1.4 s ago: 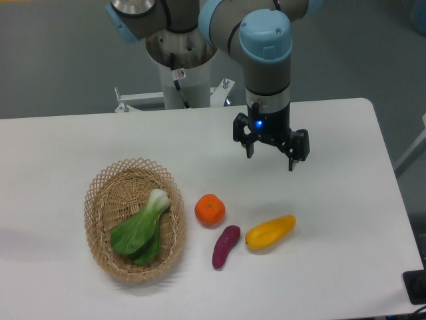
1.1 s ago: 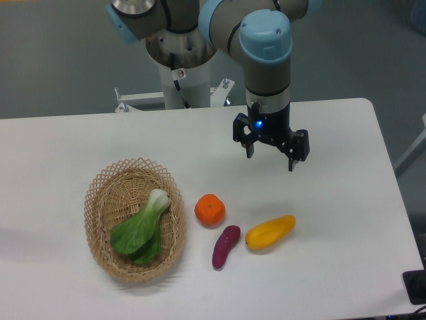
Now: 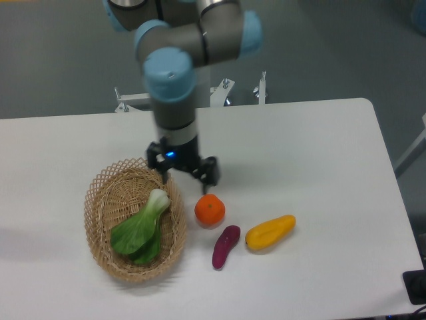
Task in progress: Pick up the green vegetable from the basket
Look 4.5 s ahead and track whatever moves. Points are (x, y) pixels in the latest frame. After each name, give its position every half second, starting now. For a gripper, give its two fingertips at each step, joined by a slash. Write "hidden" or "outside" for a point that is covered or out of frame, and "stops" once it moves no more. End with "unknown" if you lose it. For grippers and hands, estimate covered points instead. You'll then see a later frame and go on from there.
green bok choy: (140, 229) (140, 229) (140, 229) (140, 229) (139, 228) (162, 220) (185, 213) (212, 201) (242, 186) (273, 171)
gripper: (206, 189)/(169, 180) (167, 214)/(134, 202) (164, 220)/(135, 205) (165, 220)/(136, 205) (159, 219)/(143, 211) (156, 218)/(143, 212) (180, 211)/(166, 205) (257, 187)/(242, 180) (293, 165)/(278, 157) (293, 165)/(279, 157)

